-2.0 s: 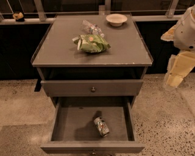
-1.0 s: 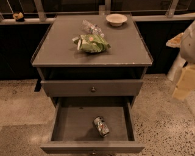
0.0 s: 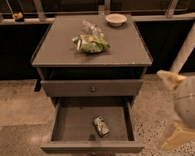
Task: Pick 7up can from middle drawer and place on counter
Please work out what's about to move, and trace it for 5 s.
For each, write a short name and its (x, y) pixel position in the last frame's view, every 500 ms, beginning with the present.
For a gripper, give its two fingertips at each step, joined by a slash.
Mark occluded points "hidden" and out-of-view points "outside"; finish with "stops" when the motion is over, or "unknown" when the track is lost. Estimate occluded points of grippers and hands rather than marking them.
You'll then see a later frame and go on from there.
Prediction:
robot gripper with yellow fingers: (158, 73)/(158, 147) (150, 80)/(151, 152) (146, 86)/(146, 151) (136, 94)/(135, 150) (127, 101)/(124, 148) (124, 95)/(122, 138) (122, 88)/(120, 127) (118, 87)/(115, 120) (117, 90)/(113, 121) (115, 93)/(112, 123) (112, 98)/(108, 127)

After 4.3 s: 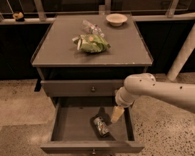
robot gripper with yellow fingers: (116, 91)/(113, 122) (113, 96)/(110, 125) (111, 102)/(106, 129) (108, 108)/(103, 133) (104, 115)/(99, 138) (102, 117)/(97, 139) (102, 120)/(96, 137) (103, 122)/(97, 135) (104, 124)/(97, 133) stops

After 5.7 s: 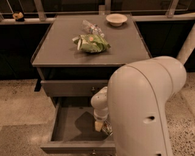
silver and green 7up can: (104, 126) (105, 124) (107, 121) (116, 122) (136, 123) (152, 121) (153, 121) (149, 111) (144, 95) (144, 94) hidden
robot gripper with yellow fingers: (104, 121)/(98, 131) (105, 118)/(98, 129) (106, 115)/(100, 126) (114, 115)/(108, 127) (134, 115)/(127, 126) (150, 113)/(143, 123) (150, 113)/(143, 124) (146, 104)/(139, 115) (142, 88)/(135, 103) (141, 86)/(135, 101) (135, 73)/(129, 88)

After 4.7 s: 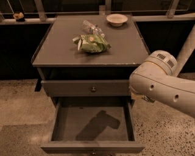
silver and green 7up can: (143, 92) hidden hidden hidden hidden (128, 45) (130, 41) (128, 41) (128, 45) (128, 49) (127, 49)
robot gripper with yellow fingers: (140, 84)/(134, 99) (132, 67)/(127, 83) (128, 57)/(123, 73) (125, 50)/(120, 66) (122, 44)/(118, 59) (122, 34)/(123, 53) (118, 29)/(123, 50) (117, 30)/(122, 51) (117, 33)/(121, 53) (118, 37)/(121, 56) (118, 37)/(121, 57)

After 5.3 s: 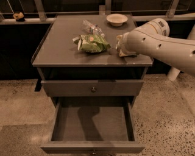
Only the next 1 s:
silver and green 7up can: (127, 48) (121, 42) (116, 35)
robot gripper with yellow fingers: (118, 37)/(120, 56) (118, 32)/(120, 57) (118, 26)/(120, 57)

